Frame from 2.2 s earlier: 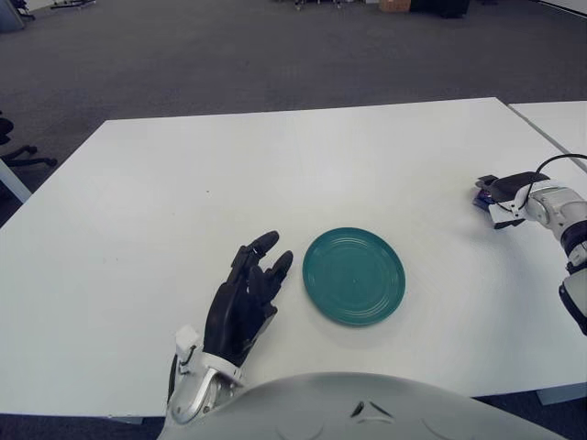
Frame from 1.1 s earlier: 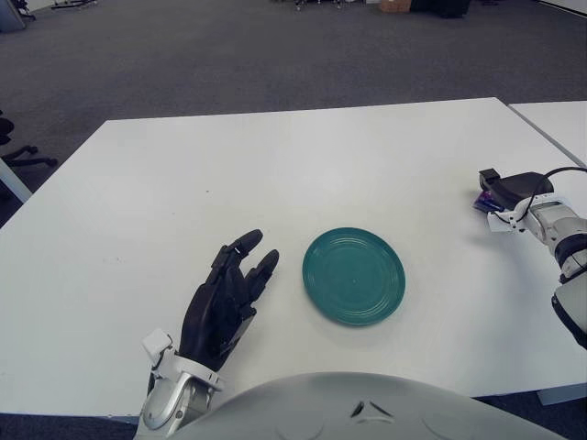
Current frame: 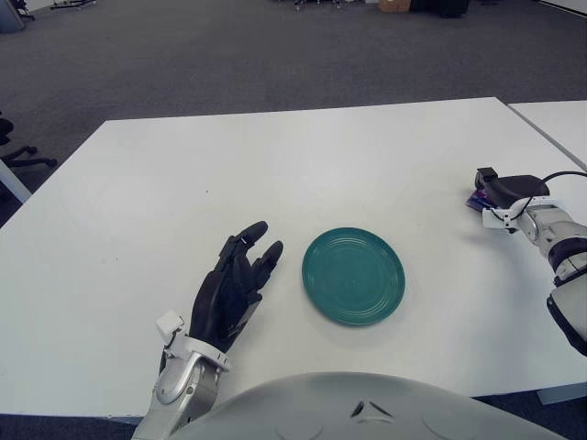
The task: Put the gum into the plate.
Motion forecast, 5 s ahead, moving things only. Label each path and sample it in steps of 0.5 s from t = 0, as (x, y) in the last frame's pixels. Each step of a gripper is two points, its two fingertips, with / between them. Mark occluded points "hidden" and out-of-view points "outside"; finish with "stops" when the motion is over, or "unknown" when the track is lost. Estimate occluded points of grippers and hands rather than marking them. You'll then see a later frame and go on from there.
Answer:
blue and purple gum pack: (486, 199) (485, 199) (475, 197) (469, 193) stops
left gripper: (240, 256)/(266, 225) (244, 252)/(268, 223) (249, 249)/(272, 222) (258, 246)/(277, 220) (264, 243)/(282, 219) (267, 241)/(284, 218) (271, 238)/(287, 216) stops
right gripper: (491, 210)/(479, 189) (491, 210)/(479, 189) (476, 213)/(464, 190) (471, 202)/(464, 188) (478, 199)/(473, 190) (476, 194)/(472, 187) (474, 188)/(471, 183) (482, 189)/(474, 172) (485, 193)/(473, 151) (494, 192)/(482, 144) (494, 188)/(481, 141)

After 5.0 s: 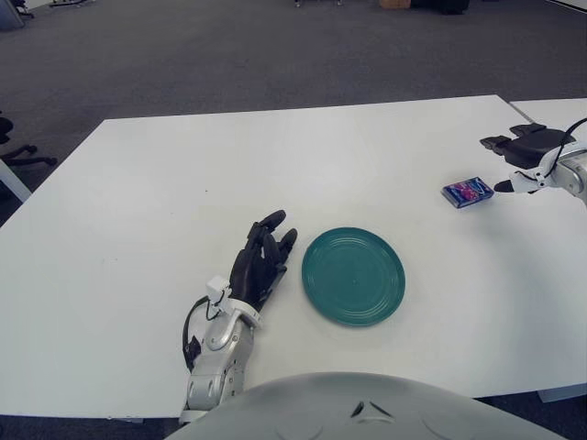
blue and purple gum pack: (466, 192) (466, 192) (466, 192) (466, 192) (466, 192) (466, 192) (467, 194) (469, 197) (471, 202) stops
left gripper: (268, 235)/(283, 214) (266, 236)/(282, 214) (265, 237)/(281, 215) (263, 239)/(280, 216) (261, 240)/(279, 217) (259, 241)/(278, 217) (258, 241)/(276, 217) (258, 241)/(276, 217) (260, 240)/(278, 217) stops
right gripper: (494, 188)/(481, 141) (486, 192)/(475, 147) (478, 196)/(469, 154) (471, 203)/(465, 161) (467, 213)/(464, 173) (466, 219)/(466, 181) (466, 220)/(468, 182) (468, 220)/(471, 184) (472, 219)/(477, 190) stops

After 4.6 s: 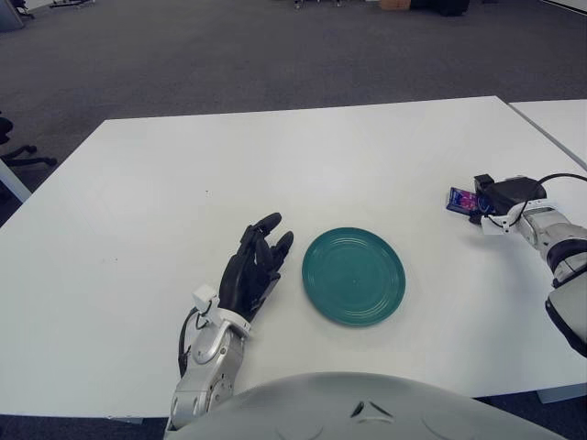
blue and purple gum pack: (471, 203) (471, 203) (473, 200) (469, 171) (454, 158) (417, 161) (377, 171) (356, 182) (344, 191) (351, 203) (353, 208)
left gripper: (261, 239)/(280, 215) (263, 237)/(280, 214) (263, 232)/(281, 211) (262, 228)/(280, 208) (261, 226)/(279, 206) (260, 226)/(277, 206) (260, 226)/(277, 206) (264, 227)/(280, 207) (270, 227)/(284, 207) (273, 224)/(287, 205) (273, 222)/(287, 203)
right gripper: (471, 218)/(479, 192) (471, 217)/(480, 192) (474, 214)/(481, 189) (475, 184)/(476, 157) (464, 169)/(456, 143) (427, 171)/(414, 145) (388, 182)/(373, 156) (368, 193)/(349, 167) (358, 201)/(334, 175) (365, 214)/(335, 190) (368, 219)/(335, 196)

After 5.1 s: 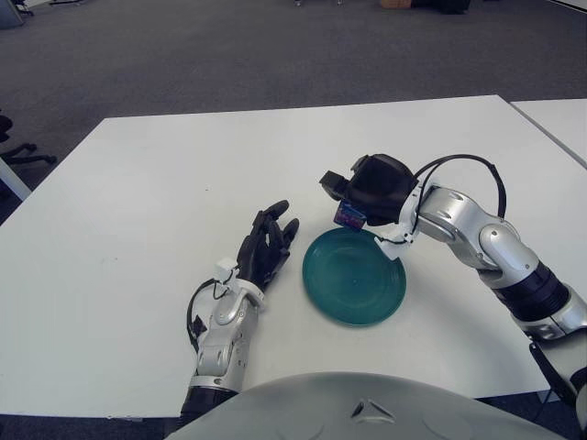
blue and purple gum pack: (353, 208) (354, 224) (352, 234) (352, 239) (349, 254) (339, 274) stops
left gripper: (273, 222)/(287, 203) (274, 221)/(289, 201) (274, 220)/(289, 201) (274, 219)/(288, 200) (274, 219)/(288, 200) (274, 219)/(288, 200) (274, 219)/(288, 200) (274, 219)/(288, 200) (278, 225)/(291, 204) (284, 234)/(297, 212) (290, 237)/(300, 214)
right gripper: (368, 219)/(335, 197) (369, 234)/(335, 212) (366, 245)/(333, 220) (364, 252)/(333, 223) (348, 269)/(322, 226) (352, 274)/(311, 219) (344, 272)/(303, 215) (339, 226)/(319, 162) (390, 189)/(390, 144) (452, 189)/(452, 168) (423, 222)/(423, 203)

